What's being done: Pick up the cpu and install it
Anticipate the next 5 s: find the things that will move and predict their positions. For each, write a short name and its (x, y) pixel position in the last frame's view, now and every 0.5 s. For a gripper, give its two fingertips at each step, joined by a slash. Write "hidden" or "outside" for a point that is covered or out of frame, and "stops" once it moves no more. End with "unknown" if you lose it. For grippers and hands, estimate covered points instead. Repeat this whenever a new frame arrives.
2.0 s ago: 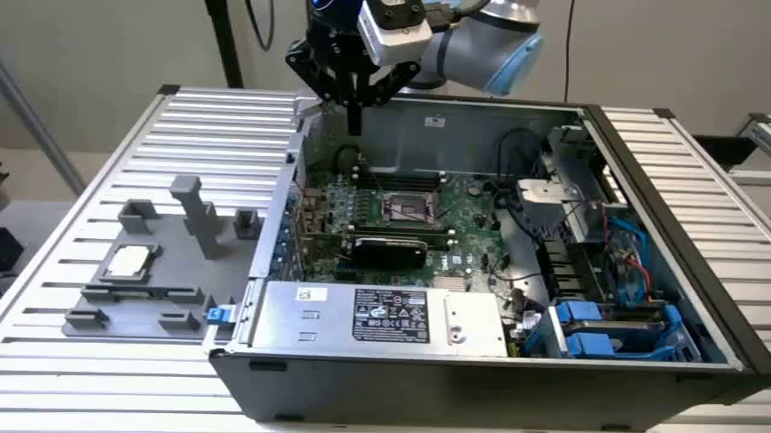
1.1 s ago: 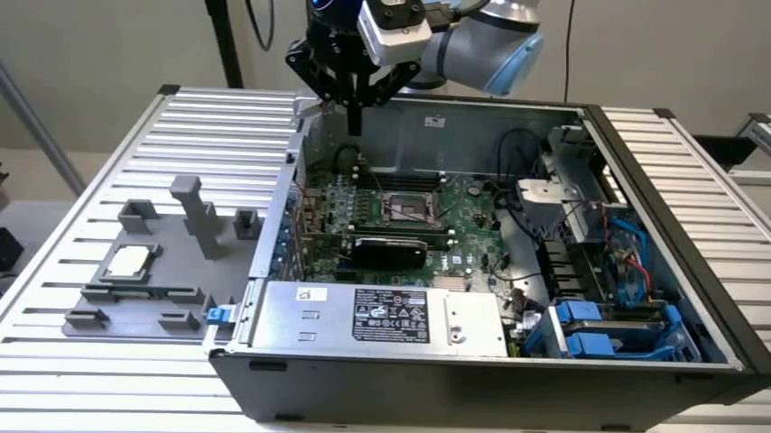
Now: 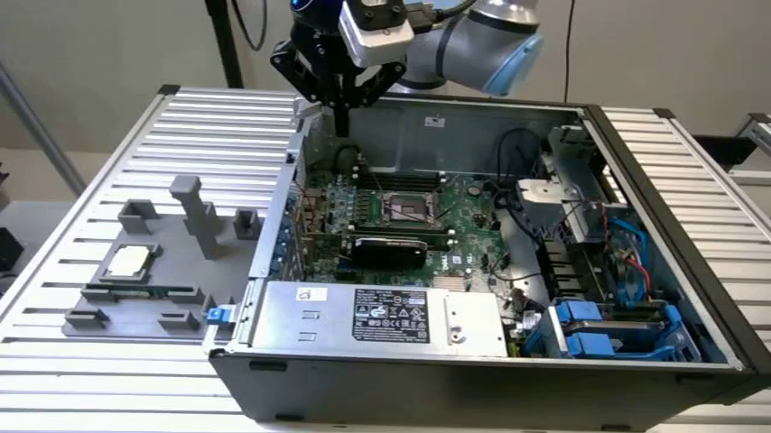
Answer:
gripper: (344, 135)/(343, 135) (326, 137)/(325, 137) (306, 139)/(305, 139) (285, 139)/(284, 139) (263, 140)/(263, 140) (241, 141)/(241, 141) (218, 144)/(218, 144) (196, 145)/(195, 145) (173, 146)/(173, 146) (153, 149)/(152, 149) (133, 154)/(133, 154)

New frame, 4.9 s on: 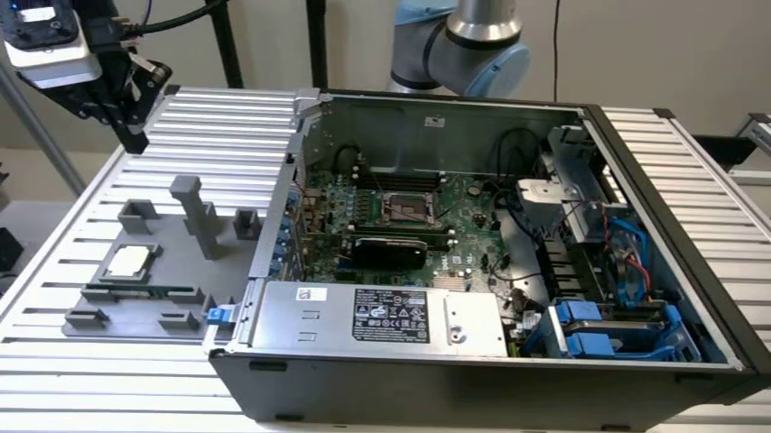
gripper: (137, 153)/(137, 153) (118, 159)/(118, 159) (100, 165)/(99, 165) (85, 170)/(84, 170) (83, 171)/(83, 171) (83, 171)/(83, 171) (83, 171)/(83, 171) (87, 171)/(80, 171) (96, 171)/(69, 170) (104, 170)/(59, 167) (109, 174)/(60, 171)

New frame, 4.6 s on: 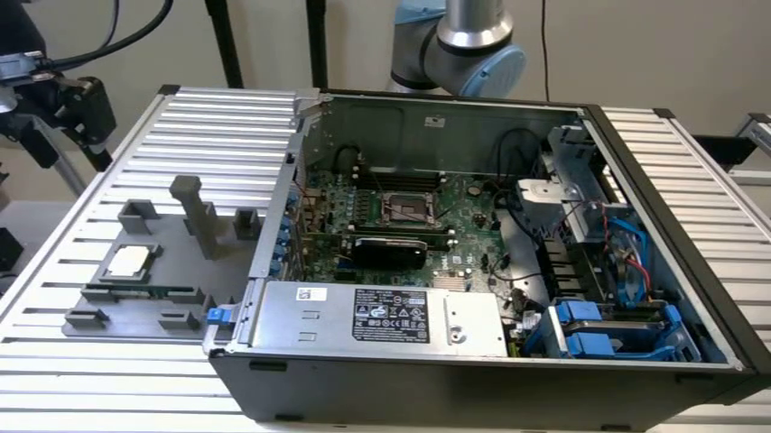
gripper: (105, 170)/(58, 167) (110, 175)/(60, 173) (113, 182)/(65, 179) (117, 188)/(69, 185) (120, 193)/(73, 191) (123, 199)/(77, 196) (126, 205)/(80, 202) (125, 210)/(80, 207) (121, 215)/(77, 212) (124, 220)/(80, 217) (127, 225)/(84, 222)

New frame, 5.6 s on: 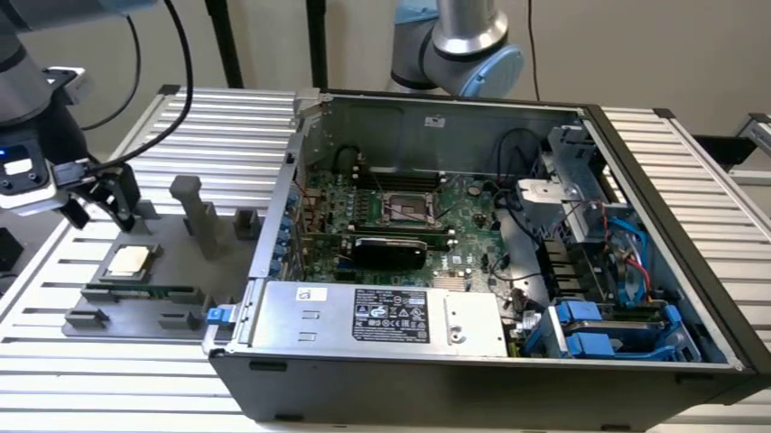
gripper: (130, 231)/(88, 228) (134, 236)/(92, 233) (138, 240)/(96, 238) (144, 244)/(97, 241) (147, 249)/(101, 247) (150, 254)/(104, 252) (152, 259)/(107, 256) stops

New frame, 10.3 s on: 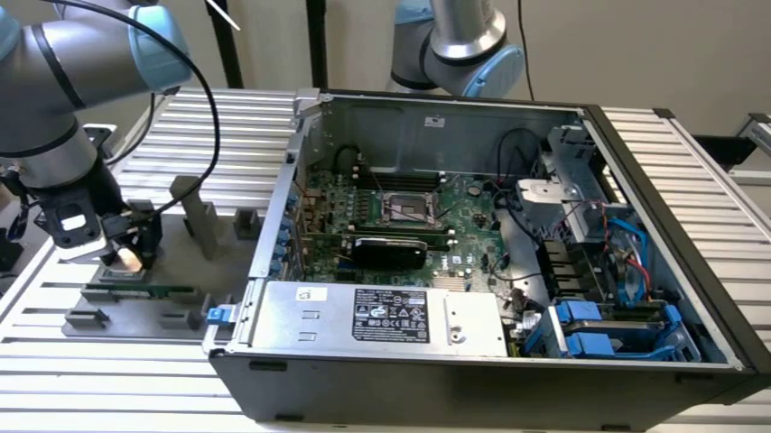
silver square CPU: (128, 261) (126, 259) (125, 256) (121, 251) (113, 240) (105, 230) (100, 218) (98, 206) (99, 194) (108, 180) (113, 171)
gripper: (150, 266)/(116, 265) (148, 264)/(115, 263) (147, 262)/(113, 261) (144, 258)/(110, 257) (138, 248)/(103, 247) (132, 237)/(96, 235) (128, 225)/(90, 223) (127, 212)/(88, 211) (130, 199)/(89, 197) (137, 185)/(95, 183) (147, 173)/(105, 171)

